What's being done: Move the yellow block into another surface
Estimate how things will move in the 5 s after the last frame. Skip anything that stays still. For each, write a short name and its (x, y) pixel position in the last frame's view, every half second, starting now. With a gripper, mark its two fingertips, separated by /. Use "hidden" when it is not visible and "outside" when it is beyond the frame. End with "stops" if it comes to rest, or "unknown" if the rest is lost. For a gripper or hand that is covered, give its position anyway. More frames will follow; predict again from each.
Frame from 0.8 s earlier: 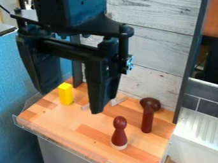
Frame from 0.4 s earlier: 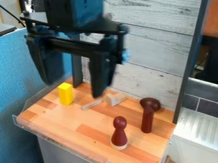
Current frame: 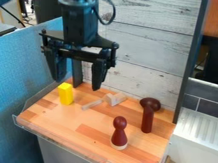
yellow block: (66, 94) (66, 94) (66, 94) (66, 94) (66, 94) (66, 94) (66, 94) (66, 94) (66, 94) (69, 94) (74, 94)
black robot gripper: (59, 81)/(96, 90) (51, 81)/(83, 87) (46, 81)/(73, 80) (63, 83)/(87, 82) (72, 78)/(89, 75) (62, 84)/(79, 79) (57, 89)/(73, 82) (60, 91)/(76, 83) (60, 93)/(75, 86) (63, 94)/(77, 88) (69, 93)/(82, 90)

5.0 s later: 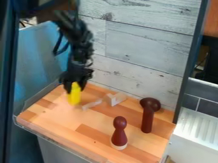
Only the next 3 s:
yellow block: (74, 94) (74, 88) (73, 87) (65, 92) (60, 94) (58, 95) (58, 95)
black robot gripper: (69, 93)/(82, 90) (71, 88)/(80, 87) (71, 87)/(78, 86) (65, 91)/(73, 90) (62, 97)/(72, 96) (64, 100)/(77, 98) (70, 93)/(88, 91)

